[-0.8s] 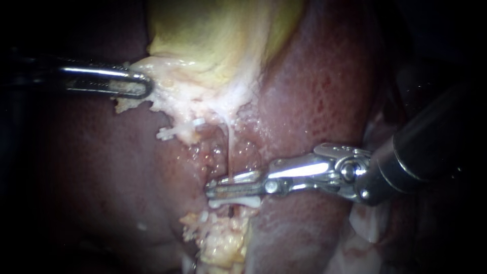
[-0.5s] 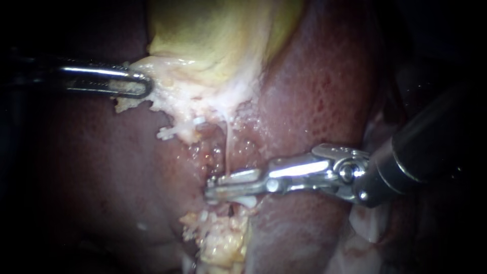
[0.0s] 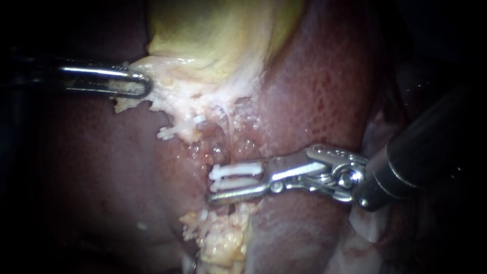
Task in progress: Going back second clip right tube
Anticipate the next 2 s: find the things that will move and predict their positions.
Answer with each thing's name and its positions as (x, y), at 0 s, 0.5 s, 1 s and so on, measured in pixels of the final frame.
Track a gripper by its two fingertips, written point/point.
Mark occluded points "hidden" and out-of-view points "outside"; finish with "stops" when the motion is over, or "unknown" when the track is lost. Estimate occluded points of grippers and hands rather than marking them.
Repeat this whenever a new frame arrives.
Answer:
white surgical clip: (235, 183) (234, 183) (236, 182) (239, 181) (245, 182)
yellow-green gallbladder: (216, 50) (216, 50) (219, 50) (222, 50) (229, 53)
left gripper: (151, 88)/(149, 83) (149, 88)/(148, 83) (154, 87)/(152, 82) (163, 89)/(161, 83) (183, 97)/(180, 91)
right gripper: (212, 169)/(208, 200) (239, 157)/(228, 193) (272, 142)/(267, 185) (299, 129)/(298, 179) (299, 129)/(299, 179)

